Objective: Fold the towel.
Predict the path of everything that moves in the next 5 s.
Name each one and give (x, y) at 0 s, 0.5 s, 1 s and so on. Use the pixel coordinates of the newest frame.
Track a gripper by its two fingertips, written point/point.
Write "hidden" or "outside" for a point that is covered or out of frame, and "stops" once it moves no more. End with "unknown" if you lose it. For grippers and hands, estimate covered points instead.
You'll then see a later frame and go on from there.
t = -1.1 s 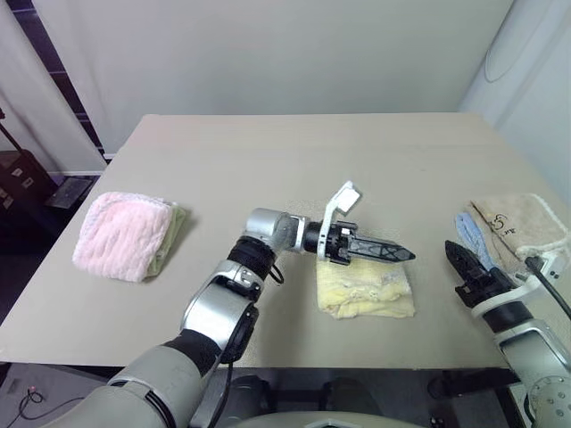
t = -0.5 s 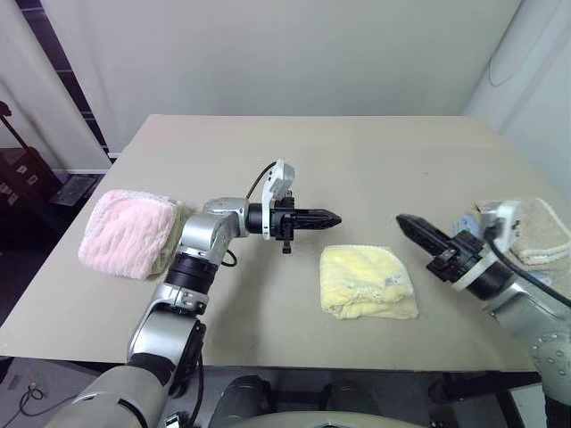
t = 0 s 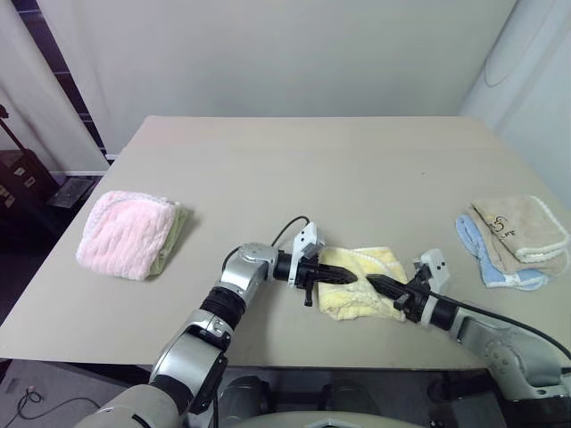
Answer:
yellow towel: (364, 282) (364, 282) (364, 282) (359, 282) (361, 272) (394, 216) (479, 194) (526, 204) (526, 213) stops
left gripper: (357, 277)/(357, 279) (339, 256)/(341, 272) (313, 242)/(316, 270) (300, 249)/(304, 278) (294, 249)/(299, 280) (299, 244)/(303, 274) (305, 243)/(310, 272) (309, 243)/(314, 271) (311, 244)/(316, 272) (313, 241)/(319, 268) (299, 244)/(303, 272)
right gripper: (366, 277)/(368, 276) (380, 273)/(388, 270) (394, 269)/(403, 268) (376, 278)/(383, 278) (370, 274)/(376, 276) (406, 224)/(410, 229) (489, 198)/(490, 204) (530, 207)/(531, 212) (530, 216)/(529, 227) outside outside

